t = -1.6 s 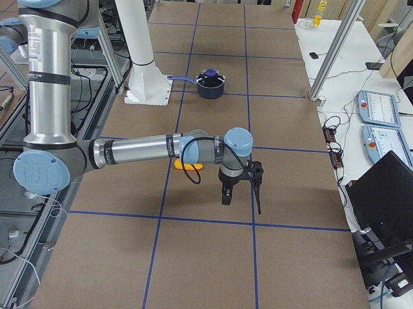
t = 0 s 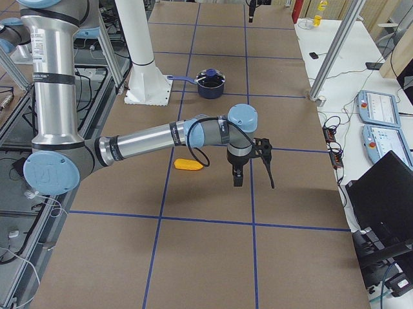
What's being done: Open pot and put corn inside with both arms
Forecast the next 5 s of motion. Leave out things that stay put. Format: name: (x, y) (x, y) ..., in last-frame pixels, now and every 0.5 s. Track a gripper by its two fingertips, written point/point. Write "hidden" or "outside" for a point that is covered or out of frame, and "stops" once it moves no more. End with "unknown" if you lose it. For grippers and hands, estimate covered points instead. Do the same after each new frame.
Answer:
glass lid with blue knob: (210, 77) (210, 77) (210, 77) (210, 77) (210, 77) (210, 77) (210, 77) (210, 77) (210, 77) (213, 75) (217, 70)
robot's left gripper: (251, 17)/(250, 22) (238, 39)/(237, 46) (226, 53)/(223, 60) (221, 61)/(218, 69) (218, 64)/(214, 73) (214, 67)/(211, 75) (214, 69)/(211, 76) (214, 70)/(211, 76) (214, 71)/(212, 76) (215, 69)/(212, 75) (222, 60)/(220, 65)
robot's right gripper: (235, 164)/(236, 184) (224, 162)/(223, 182) (212, 163)/(211, 183) (204, 154)/(203, 172) (200, 150)/(199, 167) (197, 151)/(197, 168) (195, 152)/(196, 168) (194, 151)/(195, 166) stops

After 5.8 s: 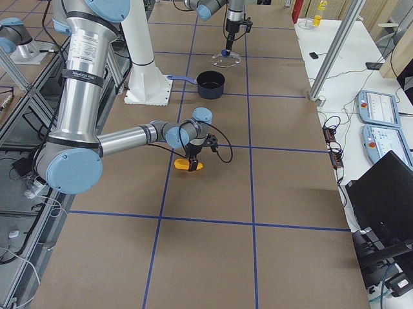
yellow corn cob: (188, 165) (188, 165) (190, 157) (194, 143) (203, 108) (211, 79) (208, 76) (206, 73) (207, 76) (209, 82) (210, 86)
glass lid with blue knob: (226, 59) (230, 54) (231, 50) (232, 46) stops
robot's left gripper: (229, 51)/(227, 55) (233, 47)/(231, 51) (236, 41)/(233, 45) (235, 39)/(232, 43) (236, 35)/(233, 39) (234, 33)/(231, 37) (235, 36)/(231, 40) (235, 35)/(231, 39) (238, 31)/(233, 37) (240, 28)/(235, 34) (244, 25)/(239, 31)
robot's right gripper: (187, 157)/(190, 170) (186, 159)/(189, 170) (186, 158)/(187, 164) (195, 140)/(197, 147) (212, 97)/(213, 103) (209, 75)/(211, 81) (206, 66)/(207, 72) (203, 68)/(204, 74) (206, 73)/(207, 78) (207, 69)/(209, 79) (222, 71)/(224, 85)

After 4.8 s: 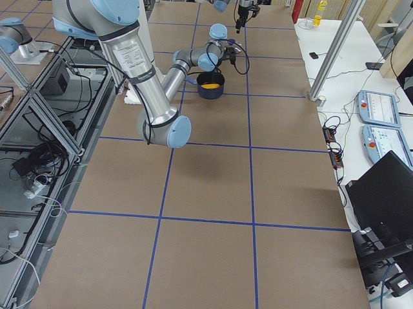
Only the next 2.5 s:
robot's left gripper: (242, 26)/(237, 32) (245, 21)/(240, 27) (242, 8)/(236, 12) (235, 2)/(230, 6) stops
robot's right gripper: (213, 68)/(215, 81) (241, 84)/(244, 99) (256, 113)/(259, 128) (256, 152)/(259, 169) (240, 178)/(240, 198) (238, 184)/(237, 205)

